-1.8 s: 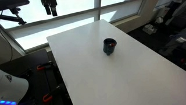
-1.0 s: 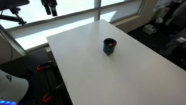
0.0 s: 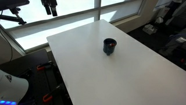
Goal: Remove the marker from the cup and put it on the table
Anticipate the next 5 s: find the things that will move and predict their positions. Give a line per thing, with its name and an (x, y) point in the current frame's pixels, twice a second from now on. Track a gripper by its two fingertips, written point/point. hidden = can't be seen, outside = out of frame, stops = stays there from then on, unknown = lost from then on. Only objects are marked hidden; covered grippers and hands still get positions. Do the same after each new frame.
gripper: (56, 16)/(50, 14) (65, 21)/(58, 17) (70, 23)/(63, 18) (72, 25)/(66, 20) (86, 28)/(79, 22) (93, 28)/(86, 22) (93, 29)/(87, 23) (103, 34)/(97, 27) (106, 38)/(100, 31) (106, 40)/(100, 33) (110, 45)/(105, 38)

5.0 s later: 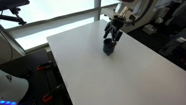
gripper: (110, 45)/(105, 38) (112, 45)/(107, 39) (112, 47)/(106, 41) (114, 48)/(109, 41) (113, 49)/(108, 43) (113, 50)/(109, 45) (112, 50)/(109, 46) (115, 50)/(109, 43) (117, 50)/(111, 43) (115, 51)/(112, 47) (116, 51)/(112, 46)

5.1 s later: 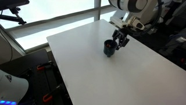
gripper: (117, 50)/(112, 44) (119, 38)/(113, 32) (117, 37)/(111, 31) (116, 40)/(110, 35) (115, 42)/(110, 37) (114, 43)/(109, 38) (113, 45)/(108, 39) (112, 46)/(108, 41) (112, 48)/(108, 42) (111, 48)/(108, 44) (110, 48)/(108, 45)

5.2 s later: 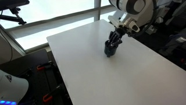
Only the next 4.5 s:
marker with red cap: hidden hidden hidden (117, 42) (117, 34) (111, 30) (106, 34) (105, 41) (106, 46) (106, 50)
dark teal mug: (111, 48) (113, 50) (113, 50) stops
gripper: (109, 48)/(108, 46) (109, 47)/(108, 46) (110, 46)/(109, 45) (114, 39)/(113, 37) (115, 30)/(114, 29) (109, 27)/(108, 26) (104, 31)/(103, 30) (103, 40)/(102, 38) (104, 44)/(103, 43) (105, 47)/(103, 44)

